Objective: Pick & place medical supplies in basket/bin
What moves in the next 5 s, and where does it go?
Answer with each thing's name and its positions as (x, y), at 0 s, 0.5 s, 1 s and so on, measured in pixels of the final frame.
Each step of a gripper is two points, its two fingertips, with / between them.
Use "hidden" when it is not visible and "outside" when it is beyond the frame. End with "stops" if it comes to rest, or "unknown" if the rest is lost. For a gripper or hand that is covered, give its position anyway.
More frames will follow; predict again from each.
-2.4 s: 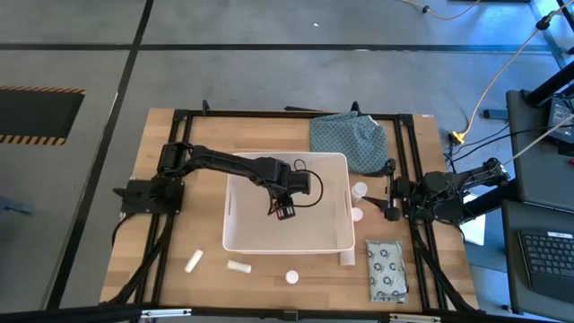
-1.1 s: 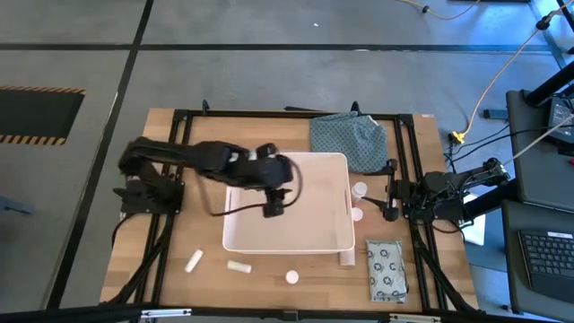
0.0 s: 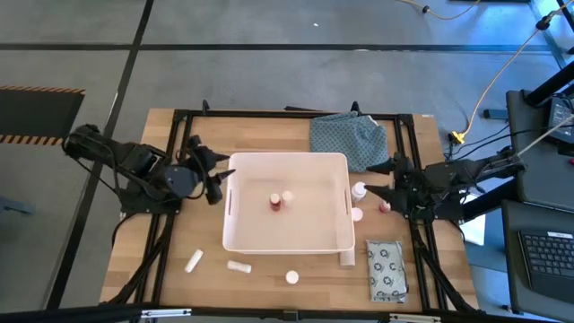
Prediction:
large white pill bottle: (358, 192) (358, 192) (358, 192) (358, 192) (358, 192) (358, 192) (363, 186) (371, 163) (343, 148) (312, 182) hidden
robot's right gripper: (363, 186)/(366, 169) (367, 190)/(376, 172) (362, 199)/(370, 181) (358, 192)/(367, 175) (356, 195)/(365, 180) (356, 195)/(362, 186) (361, 192)/(367, 183) (372, 166)/(379, 158) (345, 146)/(352, 135) (308, 190)/(310, 177) (303, 201)/(304, 189)

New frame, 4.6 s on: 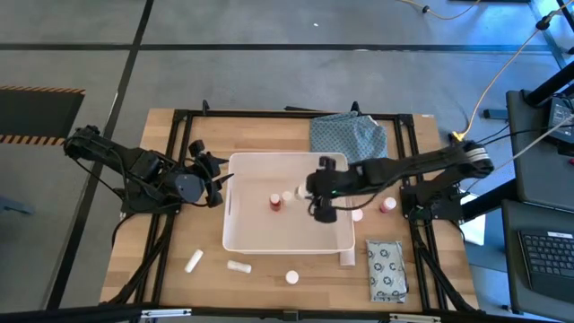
robot's right gripper: (306, 198)/(307, 185) (303, 201)/(304, 190) (302, 205)/(303, 194) (304, 207)/(305, 193) (305, 207)/(308, 190) (312, 202)/(315, 184) (343, 198)/(346, 181) (384, 196)/(398, 185) (385, 206)/(401, 197) (380, 207)/(395, 200) (377, 207)/(393, 200)

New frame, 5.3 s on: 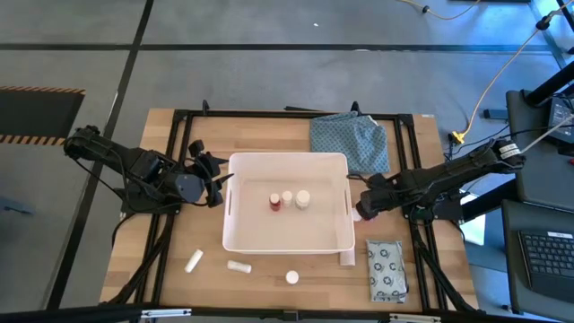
pink bottle with white cap: hidden (380, 211) (381, 213) (382, 216) (383, 218) (384, 219) (387, 216) hidden hidden (324, 185) (300, 199)
robot's left gripper: (229, 162)/(233, 173) (229, 162)/(233, 173) (230, 164)/(233, 176) (230, 164)/(233, 176) (230, 167)/(233, 179) (230, 167)/(233, 179) (230, 166)/(233, 178) (230, 166)/(233, 178) (230, 165)/(233, 177) (245, 178)/(246, 191) (277, 193)/(275, 206)
robot's right gripper: (368, 210)/(381, 202) (370, 209)/(385, 202) (374, 215)/(391, 213) (375, 220)/(392, 220) (372, 219)/(387, 217) (376, 219)/(385, 217) (380, 218)/(389, 215) (374, 198)/(384, 194) (365, 170)/(375, 165) (325, 183)/(329, 171) (298, 207)/(299, 194)

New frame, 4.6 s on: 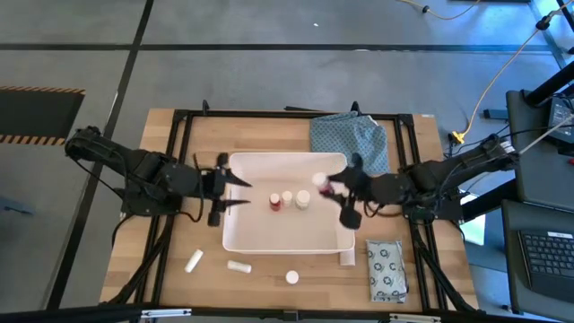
pink bottle with white cap: (324, 185) (297, 200) (298, 203) (299, 203) (299, 202) (299, 201) (300, 200) (300, 198) (299, 200) (292, 194) (293, 200)
robot's left gripper: (252, 186)/(251, 200) (282, 195)/(280, 208) (296, 198)/(293, 211) (297, 198)/(293, 211) (298, 197)/(294, 213) (299, 195)/(295, 211) (301, 195)/(298, 209) (300, 192)/(298, 205) (299, 192)/(297, 205) (291, 187)/(290, 199) (297, 194)/(295, 205)
robot's right gripper: (319, 193)/(322, 181) (296, 208)/(297, 195) (297, 210)/(297, 197) (296, 209)/(297, 196) (296, 208)/(297, 195) (296, 206)/(297, 193) (297, 206)/(298, 194) (296, 205)/(298, 193) (301, 210)/(303, 191) (316, 203)/(321, 178) (329, 195)/(338, 173)

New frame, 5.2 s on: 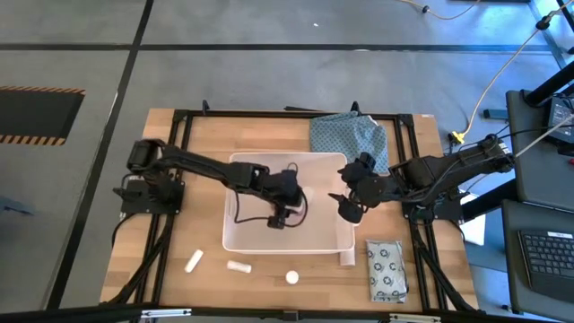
white plastic bin: (288, 203) (288, 203) (288, 203) (288, 203) (288, 203) (288, 203) (288, 203) (299, 208) (299, 208) (299, 208) (291, 207)
pink bottle with white cap: (294, 205) (297, 206) (299, 207) (300, 208) (301, 208) (301, 207) (301, 207) (309, 211) (309, 211) (309, 211) (304, 211)
robot's left gripper: (300, 201)/(297, 211) (299, 202)/(296, 212) (299, 202)/(297, 214) (299, 201)/(296, 213) (298, 196)/(296, 209) (295, 181)/(294, 195) (275, 158)/(276, 173) (263, 151)/(265, 166) stops
robot's right gripper: (329, 195)/(338, 173) (329, 195)/(339, 173) (330, 195)/(339, 173) (331, 195)/(341, 173) (331, 195)/(341, 173) (331, 195)/(340, 173) (343, 214)/(349, 191) (359, 222)/(367, 200) (371, 221)/(378, 198) (362, 238)/(369, 216) (352, 235)/(359, 214)

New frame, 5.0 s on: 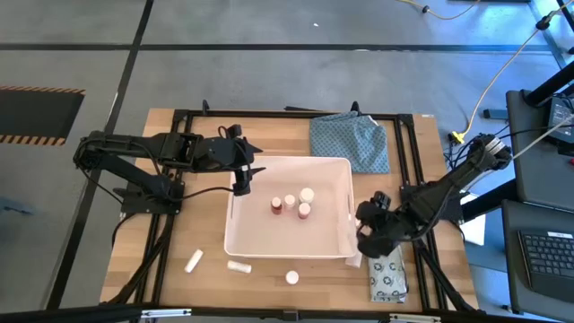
orange pill bottle with white cap: (358, 223) (357, 222) (357, 221) (356, 220) hidden hidden hidden hidden (370, 194) (338, 184) (312, 179)
robot's right gripper: (352, 235)/(359, 214) (357, 225)/(365, 205) (359, 224)/(366, 204) (356, 227)/(362, 206) (349, 229)/(355, 209) (351, 226)/(356, 210) (350, 226)/(353, 215) (358, 225)/(361, 214) (366, 196)/(373, 185) (343, 178)/(351, 164) (309, 186)/(312, 172)

